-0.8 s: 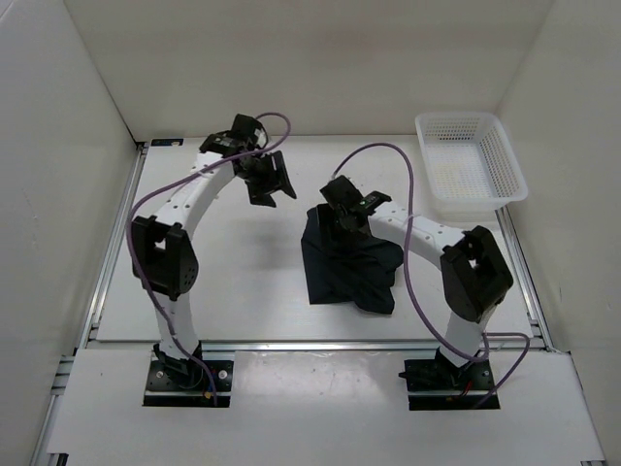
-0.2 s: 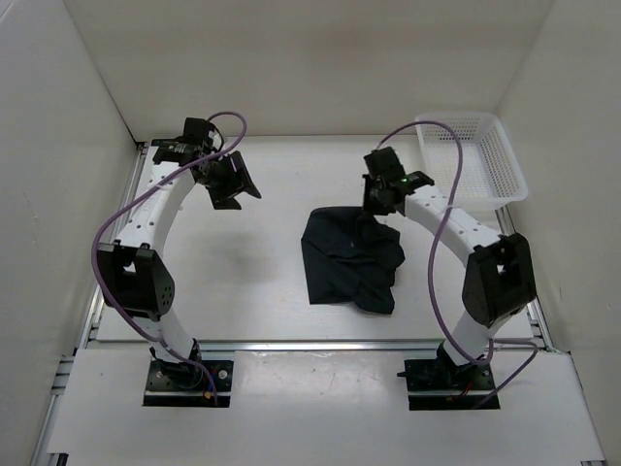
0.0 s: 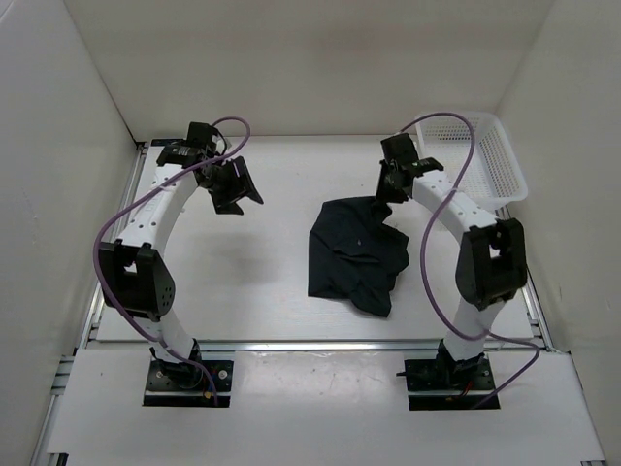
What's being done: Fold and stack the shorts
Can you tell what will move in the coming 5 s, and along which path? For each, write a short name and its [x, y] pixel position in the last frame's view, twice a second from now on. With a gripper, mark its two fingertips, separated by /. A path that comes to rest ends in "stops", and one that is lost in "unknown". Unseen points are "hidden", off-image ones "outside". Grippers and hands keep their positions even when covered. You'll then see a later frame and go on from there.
dark navy shorts: [357, 254] [356, 258] [356, 258] [356, 258] [360, 249] [364, 242] [364, 242] [364, 242] [364, 242] [367, 243] [364, 251]
robot's left gripper: [244, 212]/[262, 201] [248, 226]/[266, 217] [241, 222]/[260, 212] [240, 226]/[258, 216] [240, 227]/[258, 217] [246, 232]/[264, 223] [294, 254]/[315, 248] [310, 265]/[323, 262] [317, 265]/[317, 265] [317, 264]/[317, 264] [313, 267]/[313, 267]
robot's right gripper: [380, 198]/[386, 200] [365, 208]/[384, 209] [335, 254]/[346, 251] [350, 235]/[350, 235] [386, 193]/[386, 193] [383, 209]/[403, 213] [390, 253]/[407, 258] [389, 259]/[401, 264] [397, 260]/[397, 260] [411, 278]/[411, 278] [401, 284]/[422, 292]

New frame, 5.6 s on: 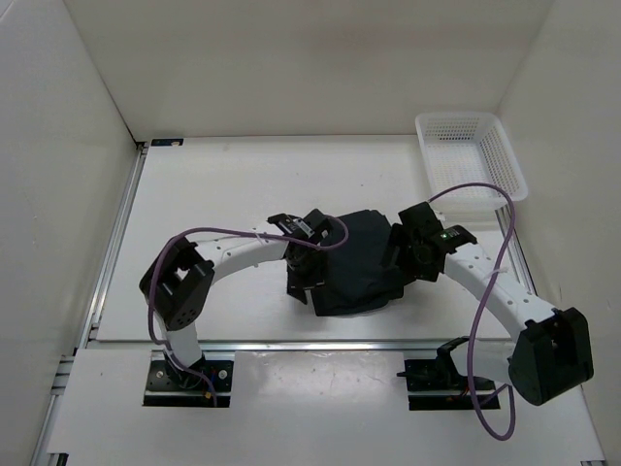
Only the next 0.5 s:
robot's left gripper: [307, 302]/[327, 299] [295, 277]/[324, 272]
robot's right gripper: [386, 264]/[415, 275] [387, 283]/[387, 284]

